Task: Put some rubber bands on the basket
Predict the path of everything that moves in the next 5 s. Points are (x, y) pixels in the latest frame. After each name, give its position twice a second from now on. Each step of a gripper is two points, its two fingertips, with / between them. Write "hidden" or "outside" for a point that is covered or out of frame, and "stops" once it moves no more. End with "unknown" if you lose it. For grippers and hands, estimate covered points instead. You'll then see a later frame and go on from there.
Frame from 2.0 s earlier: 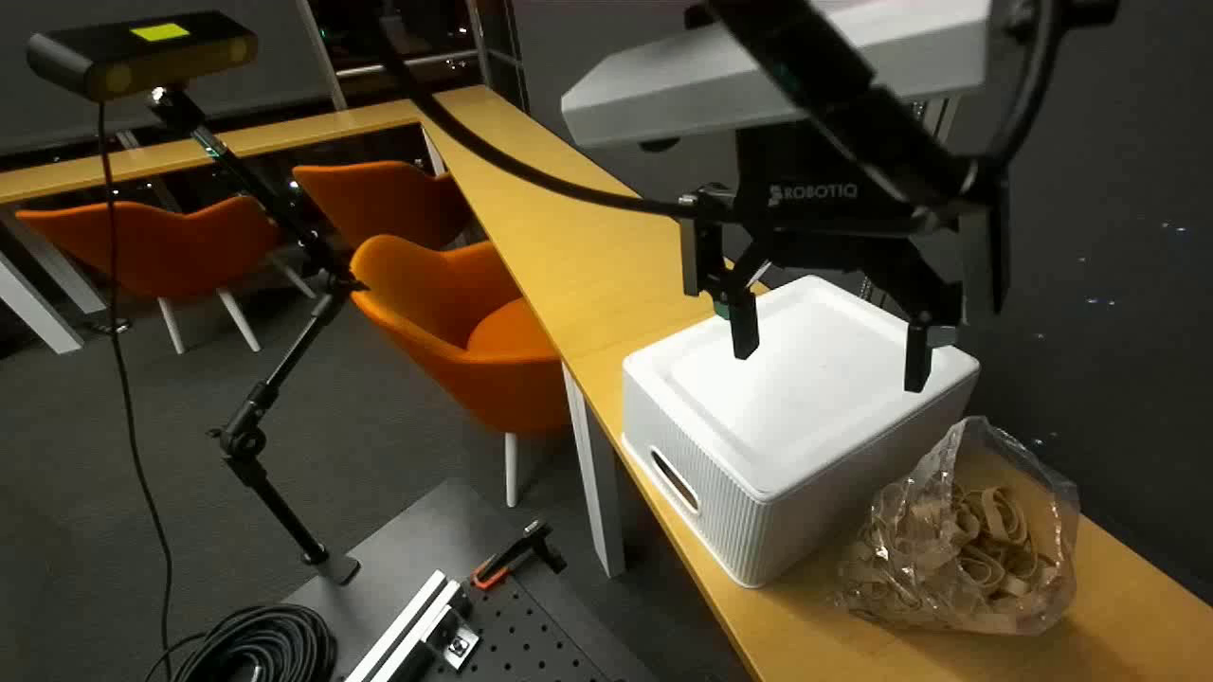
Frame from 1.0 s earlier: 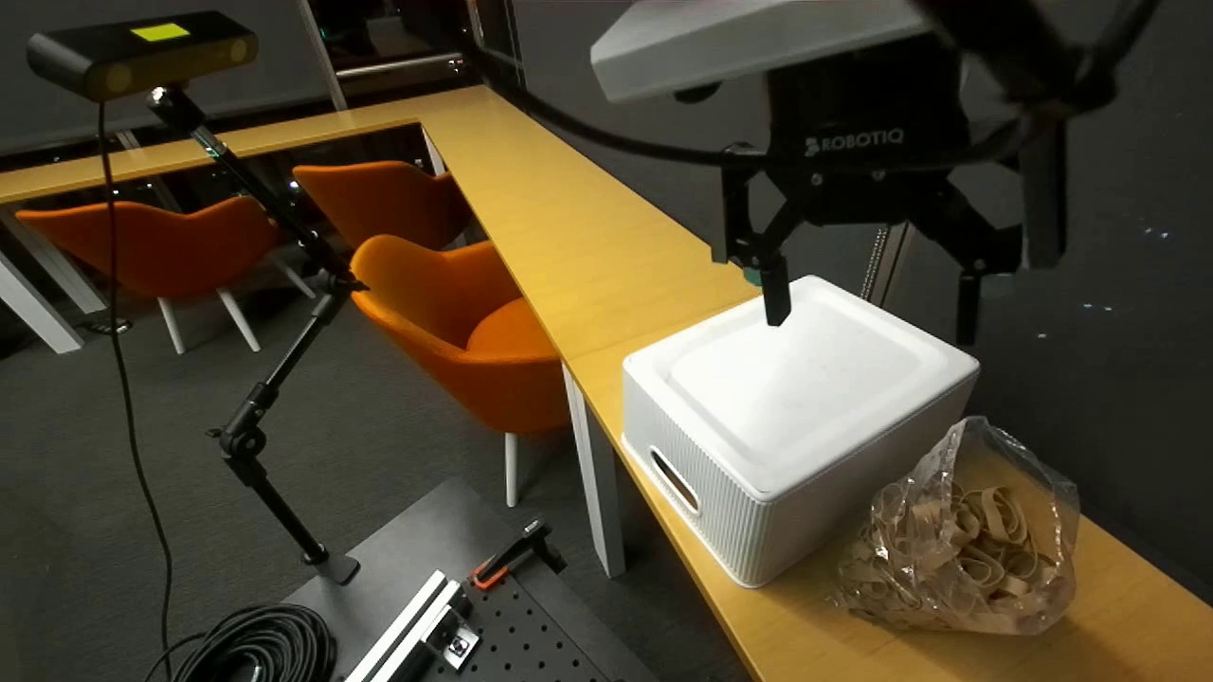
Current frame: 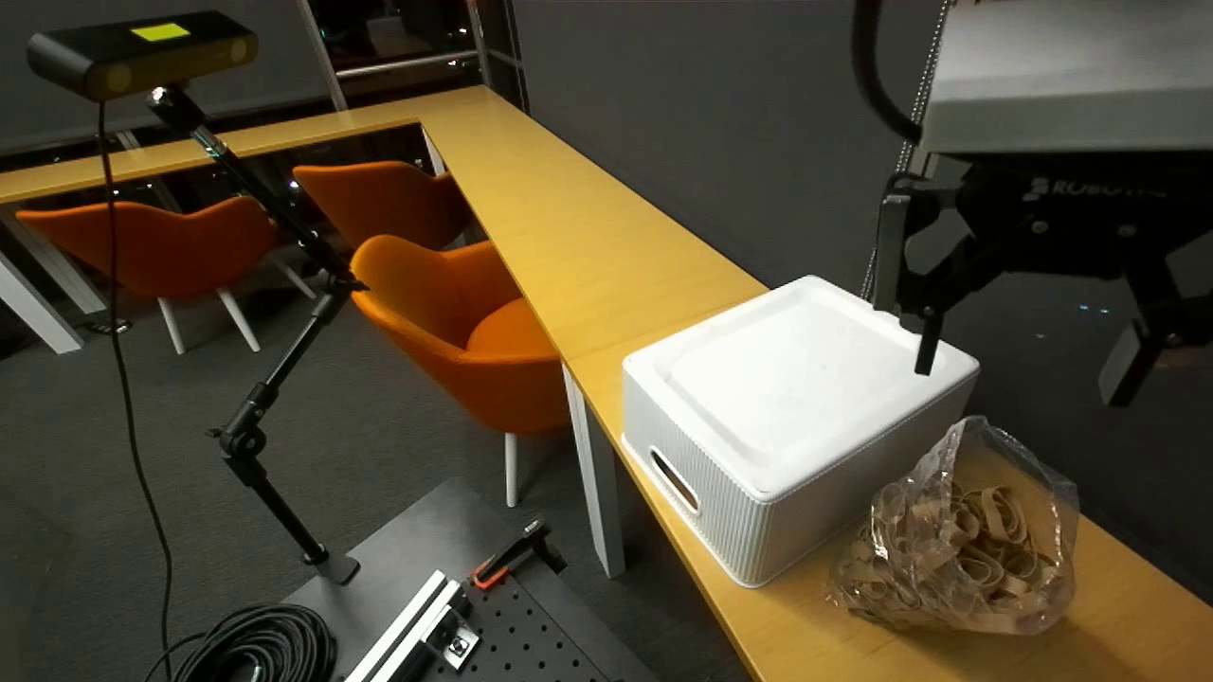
small bunch of tan rubber bands: (989, 553) (989, 553) (989, 553) (989, 553) (989, 553) hidden hidden hidden hidden hidden (1095, 424)
gripper: (1121, 394)/(934, 367) (1121, 478)/(1054, 465) (1070, 512)/(1069, 512) (1029, 530)/(1027, 529) (987, 536)/(985, 535) (1000, 583)/(967, 575) (1057, 615)/(955, 589) (1068, 607)/(958, 582) (1034, 575)/(991, 566) (1066, 552)/(1058, 550) (1119, 429)/(1110, 427)

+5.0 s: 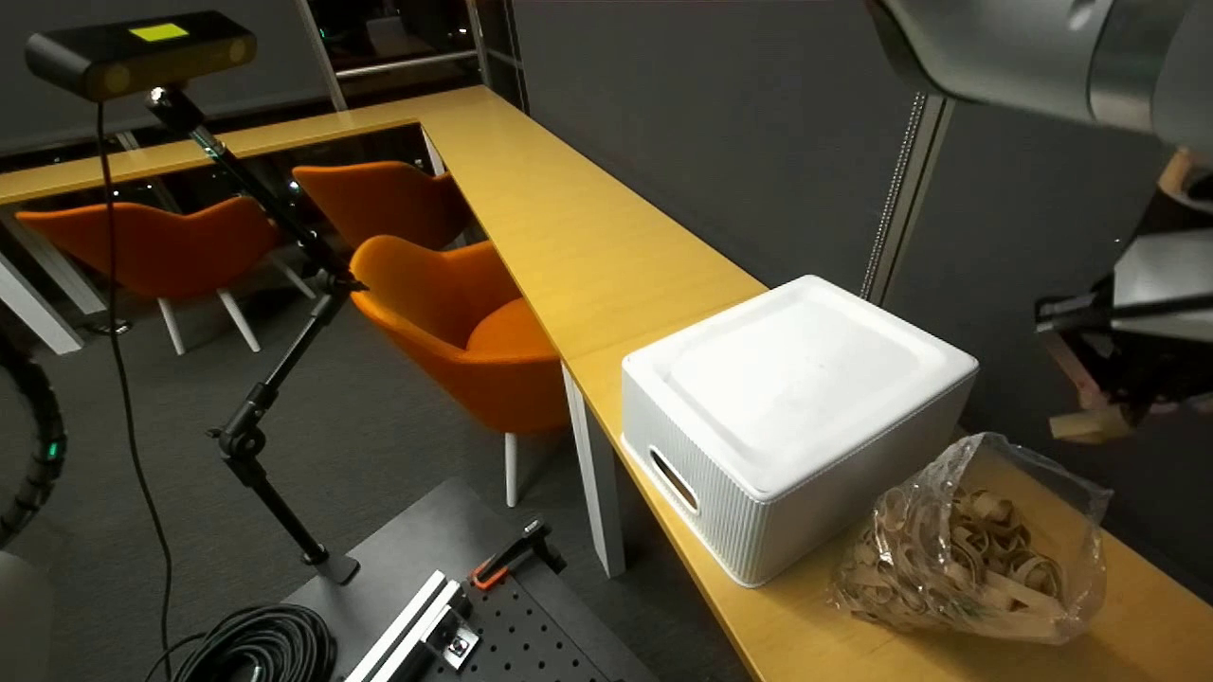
small bunch of tan rubber bands: (1095, 424) (929, 327) (817, 347) (824, 345) (829, 368) stops
gripper: (1119, 429)/(1110, 427) (935, 333)/(929, 332) (826, 351)/(821, 351) (855, 338)/(812, 337) (943, 277)/(844, 281) (1109, 337)/(996, 333) (1038, 468)/(1019, 464) (1058, 557)/(1056, 556) (1059, 596)/(1058, 596) (1017, 538)/(1016, 538) (985, 558)/(982, 557)

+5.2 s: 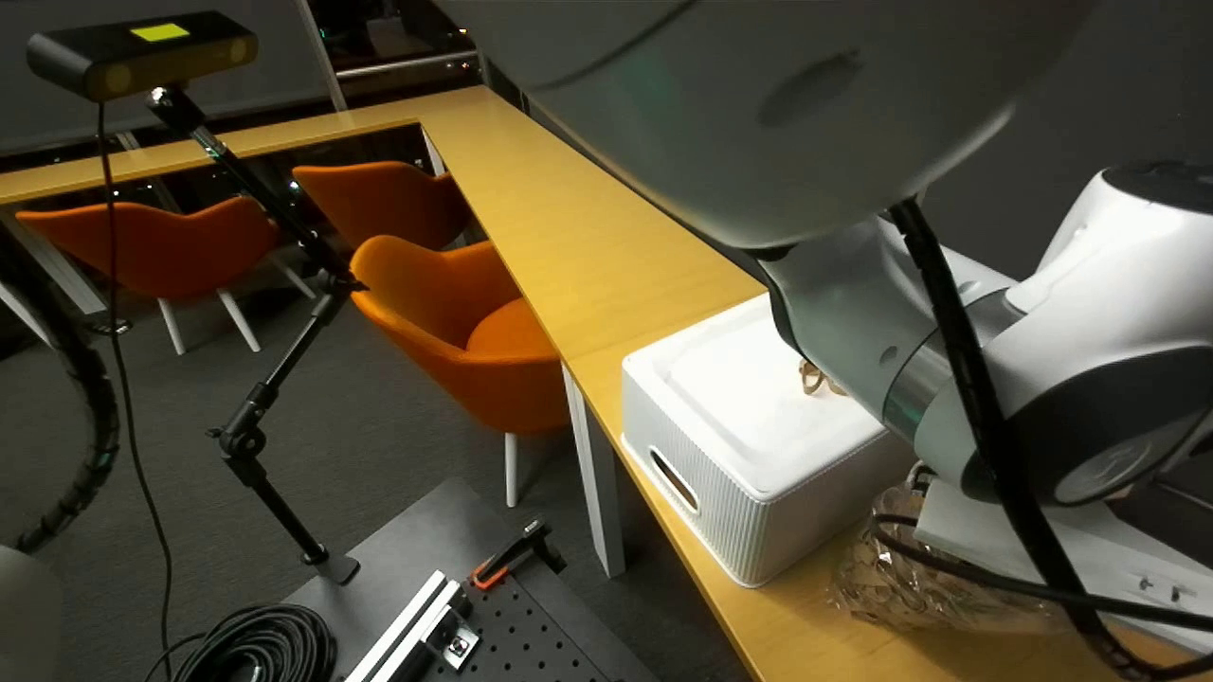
large bunch of tan rubber bands: hidden hidden hidden hidden hidden (1061, 485) (1020, 328) (861, 289) (808, 348) (794, 363) (786, 370)
gripper: (998, 574)/(970, 563) (1018, 596)/(926, 559) (1023, 607)/(917, 565) (1005, 588)/(958, 572) (1000, 561)/(991, 558) (1076, 492)/(1064, 488) (1046, 322)/(1035, 320) (867, 284)/(860, 283) (802, 344)/(796, 343) (818, 357)/(776, 350) (861, 309)/(780, 302)

